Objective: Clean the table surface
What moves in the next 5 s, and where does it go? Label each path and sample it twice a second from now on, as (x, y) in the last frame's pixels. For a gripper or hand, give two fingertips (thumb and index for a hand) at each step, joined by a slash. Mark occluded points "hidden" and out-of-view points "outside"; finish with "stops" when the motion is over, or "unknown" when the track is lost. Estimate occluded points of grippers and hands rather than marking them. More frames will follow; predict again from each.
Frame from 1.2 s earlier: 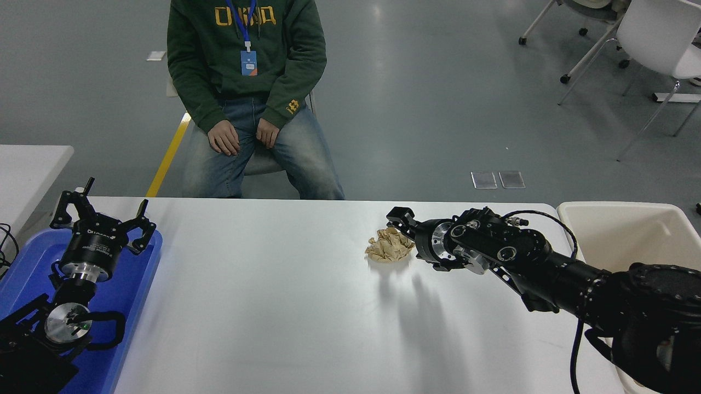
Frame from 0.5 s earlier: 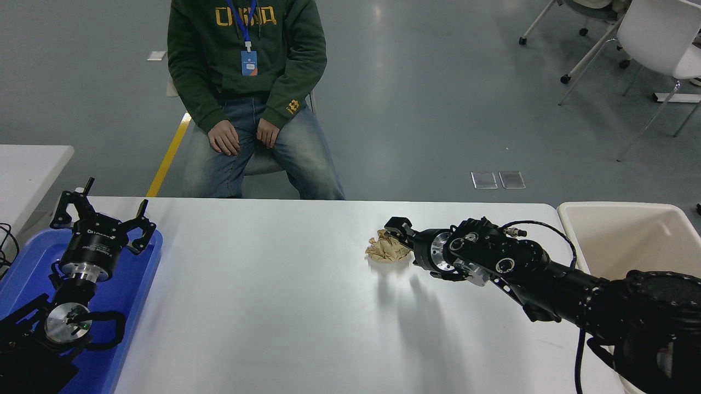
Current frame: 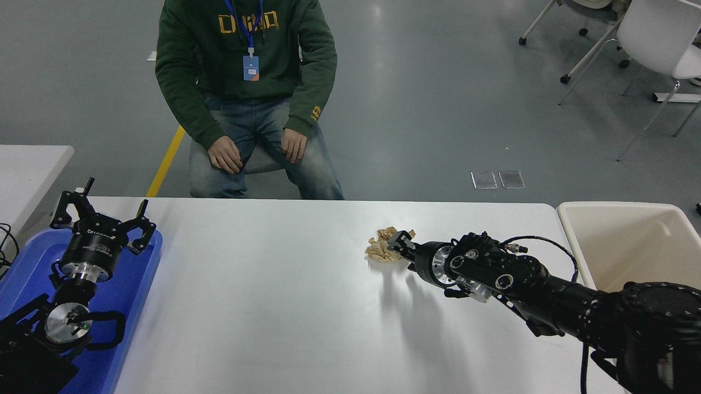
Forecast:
crumpled brown paper ball: (388, 245) (388, 245) (386, 242) (384, 245) (384, 245) (384, 245) (393, 253) (393, 252) (387, 247) (374, 224) (418, 176)
left hand: (240, 160)/(239, 172) (273, 188)/(270, 199) (275, 195)/(272, 205) (271, 198)/(268, 209) outside outside outside (271, 198)/(271, 209) (272, 195)/(272, 206) (274, 188)/(274, 200) (272, 182)/(272, 196)
right hand: (283, 149)/(288, 159) (296, 156)/(299, 170) (304, 171)/(305, 183) (331, 172)/(335, 180) (323, 178)/(328, 187) (349, 215)/(378, 228) (342, 203)/(364, 214) (275, 194)/(278, 203) (274, 194)/(276, 203) (276, 189)/(278, 200) (272, 183)/(274, 196)
robot's right gripper: (388, 245)/(404, 260) (388, 241)/(400, 254) (391, 235)/(397, 242) (386, 227)/(409, 253) (386, 236)/(412, 262) (390, 234)/(415, 261) (390, 232)/(416, 259) (403, 255)/(406, 258) (400, 246)/(400, 246) (377, 226)/(377, 226) (417, 175)/(417, 175)

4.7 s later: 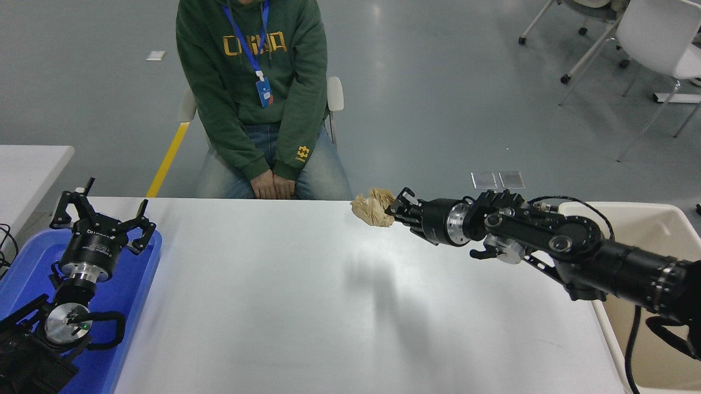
crumpled brown paper ball: (375, 208) (448, 154) (556, 123) (660, 140) (699, 200) (680, 262) (664, 280) (662, 286) hidden hidden hidden
robot's right gripper: (387, 207)/(387, 207) (458, 149)/(458, 149) (577, 123)/(577, 123) (694, 148)/(694, 148) outside (691, 282)/(691, 282) (671, 289)/(671, 289) (679, 273)/(682, 314) (681, 273)/(684, 314) (681, 256)/(672, 295) (657, 212)/(623, 243)

